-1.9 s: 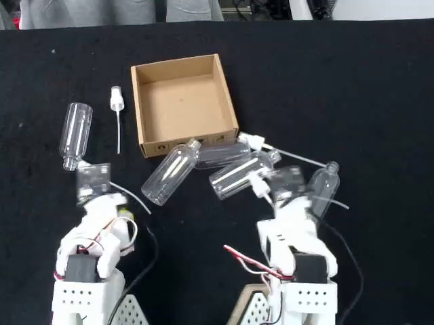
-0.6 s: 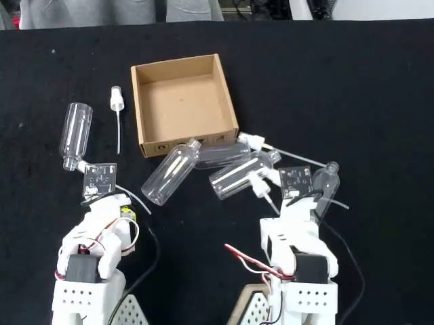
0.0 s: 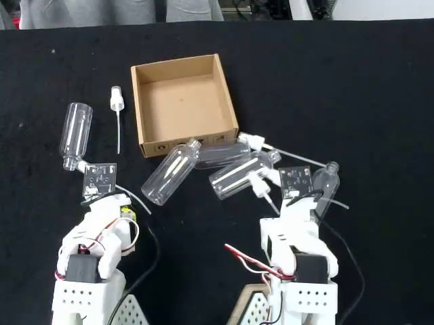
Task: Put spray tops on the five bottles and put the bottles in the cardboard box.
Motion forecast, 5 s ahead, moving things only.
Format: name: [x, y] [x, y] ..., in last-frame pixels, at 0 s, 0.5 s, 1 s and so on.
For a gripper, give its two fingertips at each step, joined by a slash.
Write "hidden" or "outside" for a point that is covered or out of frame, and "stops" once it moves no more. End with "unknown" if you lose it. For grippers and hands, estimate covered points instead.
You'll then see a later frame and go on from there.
right gripper: [289, 195]/[296, 194] [289, 195]/[296, 194] [289, 195]/[296, 194] [289, 195]/[296, 194] [289, 195]/[296, 194] [287, 186]/[296, 185] [285, 177]/[297, 175] [297, 167]/[312, 164] [307, 169]/[329, 165] [315, 172]/[345, 172] [318, 177]/[349, 180]

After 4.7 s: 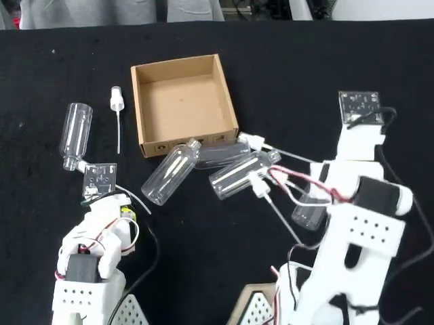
clear plastic bottle: [319, 196] [318, 197] [317, 199] [317, 202] [319, 209] [322, 210] [321, 210] [320, 209] [318, 207] [316, 205] [293, 202]
right gripper: [319, 173]/[350, 176] [318, 179]/[349, 183] [317, 185]/[348, 191] [315, 190]/[347, 197] [314, 191]/[344, 201] [315, 192]/[345, 203] [315, 193]/[343, 204] [314, 193]/[339, 204] [310, 191]/[335, 200] [305, 188]/[331, 194] [279, 188]/[306, 186]

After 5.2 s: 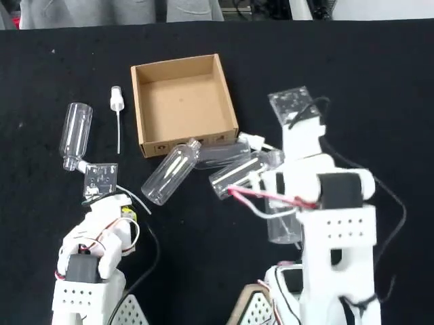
clear plastic bottle: [282, 201] [274, 194] [260, 195] [253, 194] [249, 194] stops
left gripper: [123, 206]/[117, 204] [123, 209]/[118, 207] [101, 188]/[91, 188] [101, 179]/[80, 181] [104, 176]/[74, 179] [96, 174]/[67, 180] [92, 168]/[66, 181] [93, 165]/[70, 182] [94, 165]/[74, 183] [93, 166]/[78, 181] [92, 169]/[80, 180]
right gripper: [267, 188]/[294, 183] [257, 182]/[287, 175] [242, 183]/[273, 173] [235, 182]/[266, 171] [232, 183]/[263, 171] [231, 184]/[262, 172] stops

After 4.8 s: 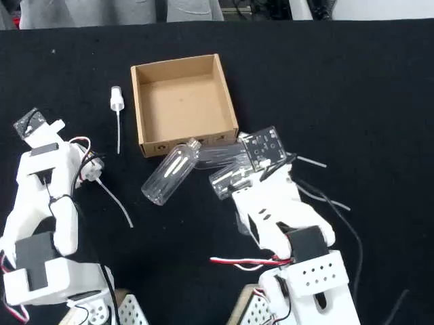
clear plastic bottle: [247, 196] [247, 196] [247, 196] [247, 196] [247, 192] [243, 181] [230, 174] [220, 181] [210, 188] [205, 194] [200, 201]
white spray top with tube: [100, 183] [98, 185] [96, 186] [90, 177] [82, 154] [79, 140] [80, 138] [88, 137] [97, 136] [104, 143] [107, 148]
left gripper: [93, 168]/[80, 180] [91, 169]/[81, 179] [90, 171]/[81, 179] [83, 161]/[76, 168] [77, 130]/[67, 139] [73, 102]/[58, 115] [66, 98]/[50, 112] [74, 100]/[59, 114] [81, 103]/[68, 115] [88, 112]/[74, 125] [91, 119]/[77, 132]
right gripper: [229, 186]/[260, 174] [229, 186]/[260, 174] [229, 186]/[260, 174] [229, 186]/[260, 174] [229, 183]/[261, 171] [222, 178]/[255, 161] [207, 179]/[241, 156] [197, 186]/[229, 160] [188, 193]/[217, 164] [184, 199]/[209, 168] [180, 206]/[203, 173]

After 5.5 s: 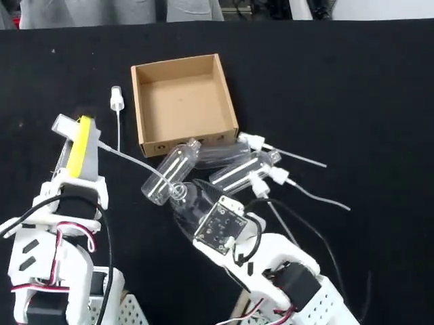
clear plastic bottle: hidden hidden hidden [30, 139] [54, 153] stops
white spray top with tube: [104, 146] [107, 149] [100, 142] [103, 145] [103, 145] [111, 148] [122, 152] [133, 156] [149, 163] [173, 175] [180, 178]
left gripper: [86, 116]/[74, 129] [89, 119]/[77, 133] [80, 113]/[68, 127] [84, 116]/[73, 129] [85, 116]/[73, 130] [95, 119]/[82, 132] [108, 122]/[95, 135] [122, 125]/[108, 137] [143, 134]/[127, 144] [176, 152]/[156, 158] [186, 157]/[165, 162]

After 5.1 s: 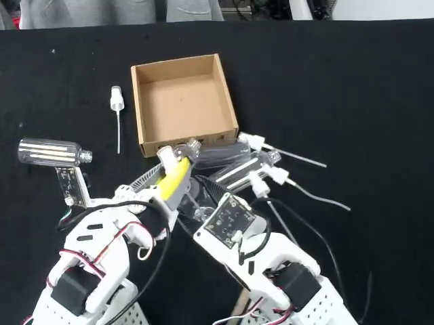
clear plastic bottle: [197, 202] [196, 200] [195, 199] [195, 199] [195, 199] [200, 195] [205, 190] [210, 184] [215, 177] [205, 151] [196, 124]
white spray top with tube: [181, 178] [185, 184] [184, 187] [184, 188] [184, 189] [195, 186] [206, 183] [212, 176] [218, 170] [210, 139] [201, 108]
left gripper: [187, 158]/[165, 162] [202, 167]/[165, 167] [182, 150]/[142, 160] [167, 139]/[128, 154] [170, 143]/[130, 154] [174, 148]/[133, 157] [179, 152]/[137, 159] [131, 158]/[106, 164] [83, 165]/[76, 168] [85, 164]/[78, 168] [87, 164]/[80, 167]
right gripper: [176, 209]/[197, 176] [174, 208]/[195, 176] [173, 208]/[195, 176] [173, 208]/[195, 176] [174, 208]/[195, 175] [177, 201]/[206, 172] [181, 194]/[216, 169] [187, 189]/[223, 166] [193, 183]/[230, 162] [184, 152]/[222, 134] [175, 122]/[215, 107]

